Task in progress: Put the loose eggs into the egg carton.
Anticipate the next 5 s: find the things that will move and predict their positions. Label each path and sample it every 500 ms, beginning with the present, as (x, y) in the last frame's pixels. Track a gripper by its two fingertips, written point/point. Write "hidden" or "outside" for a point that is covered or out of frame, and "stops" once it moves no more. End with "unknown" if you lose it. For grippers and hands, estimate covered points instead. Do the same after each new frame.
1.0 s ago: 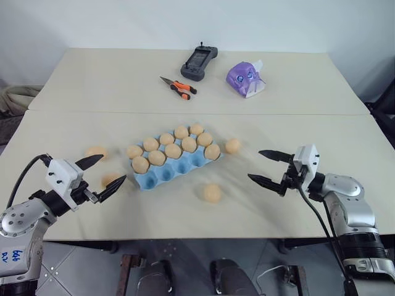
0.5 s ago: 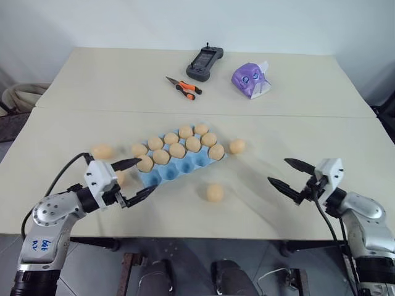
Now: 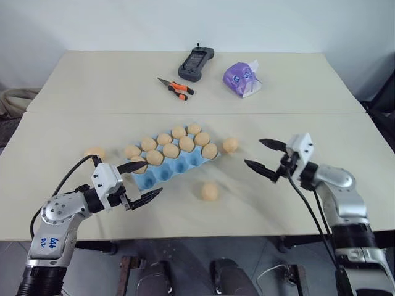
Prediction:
brown egg: (230, 145) (231, 146) (235, 144) (188, 150) (197, 158) stops
brown egg: (209, 191) (209, 191) (207, 191) (210, 191) (212, 192) (211, 192) (211, 192) (210, 192) (198, 182) (183, 169) (180, 164)
left gripper: (148, 163)/(163, 188) (138, 160)/(156, 184) (135, 159)/(155, 183) (136, 162)/(154, 184) (149, 166)/(165, 191) (157, 178)/(166, 208) (145, 182)/(153, 213) (136, 187)/(146, 217) (130, 185)/(144, 213) (124, 182)/(143, 207) (102, 183)/(127, 201)
right gripper: (259, 140)/(244, 160) (231, 137)/(221, 154) (226, 135)/(221, 146) (178, 141)/(173, 154) (211, 136)/(202, 162) (277, 171)/(266, 195) (266, 182)/(257, 207) (221, 181)/(215, 203) (202, 171)/(196, 191) (189, 154)/(182, 178) (206, 155)/(200, 182)

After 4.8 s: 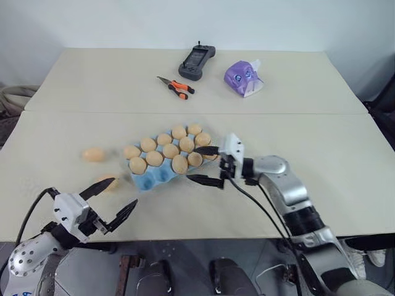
brown egg: (195, 159) (196, 160) (197, 160) (198, 160) (200, 160) stops
brown egg: (180, 164) (181, 165) (182, 165) (182, 165) (184, 164) stops
brown egg: (108, 183) (109, 183) (110, 183) (111, 182) (123, 168) (139, 169) (156, 170) (170, 171) stops
brown egg: (93, 155) (95, 155) (96, 154) (98, 154) (101, 152) (102, 152) (103, 151) (106, 150) (107, 150) (104, 151) (113, 151)
left gripper: (115, 178)/(138, 199) (81, 189)/(110, 203) (64, 190)/(96, 198) (99, 176)/(125, 183) (115, 164)/(133, 171) (92, 171)/(114, 177) (68, 177)/(95, 183) (47, 186)/(78, 190) (61, 160)/(91, 162) (90, 140)/(110, 143) (116, 139)/(128, 147)
right gripper: (193, 150)/(186, 176) (227, 164)/(221, 191) (252, 175)/(248, 206) (233, 179)/(231, 215) (235, 179)/(231, 215) (236, 175)/(232, 210) (238, 172)/(233, 204) (237, 169)/(232, 201) (240, 171)/(235, 203) (244, 169)/(237, 201) (244, 167)/(235, 198)

